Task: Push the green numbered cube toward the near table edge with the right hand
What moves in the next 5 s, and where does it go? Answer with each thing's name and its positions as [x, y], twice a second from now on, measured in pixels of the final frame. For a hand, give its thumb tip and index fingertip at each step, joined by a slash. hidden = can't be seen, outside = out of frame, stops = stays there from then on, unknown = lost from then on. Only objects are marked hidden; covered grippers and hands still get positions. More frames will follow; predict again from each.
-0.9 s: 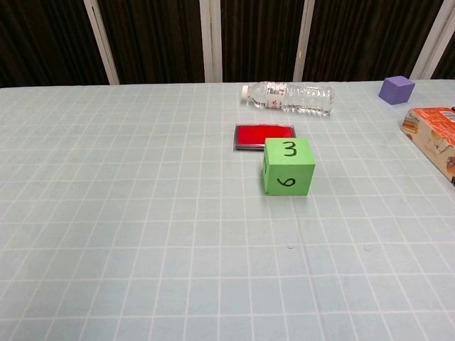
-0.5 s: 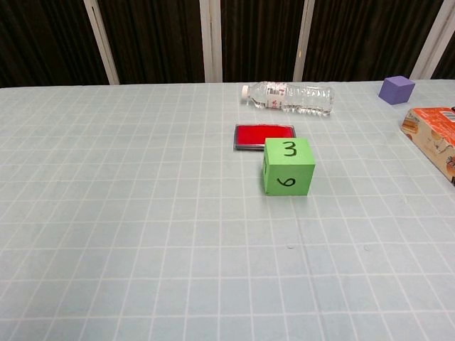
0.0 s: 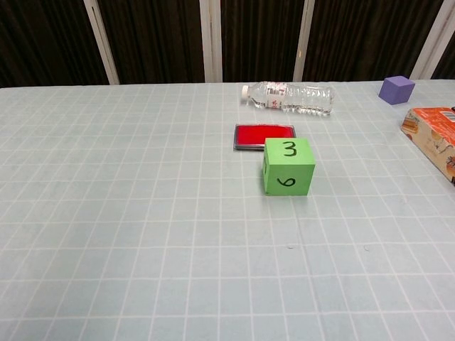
green numbered cube: [288, 166] [288, 166] [288, 166] [288, 166] [288, 167] [289, 170] [287, 179] [284, 189] [273, 199] [267, 206] [264, 211]
right robot hand: outside [452, 110]/[373, 85] [397, 111]/[321, 101] [372, 126]/[302, 129] [369, 134]/[301, 140] [373, 139]/[302, 144] [382, 148]/[307, 156] [389, 163]/[309, 173] [386, 187]/[301, 200] [377, 210]/[289, 223] [357, 231]/[269, 233]

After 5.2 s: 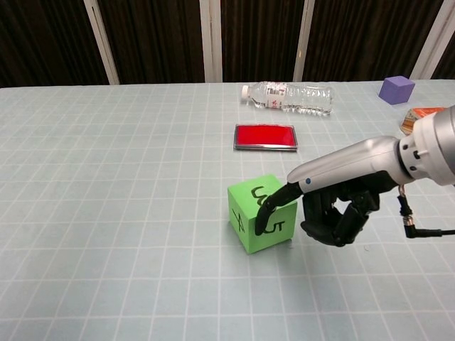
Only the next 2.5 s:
green numbered cube: [262, 212] [258, 214] [253, 213] [249, 211] stops
right robot hand: [346, 239]/[258, 234] [330, 254]/[237, 234] [322, 253]/[227, 230] [323, 243]/[223, 219] [332, 237]/[225, 210] outside

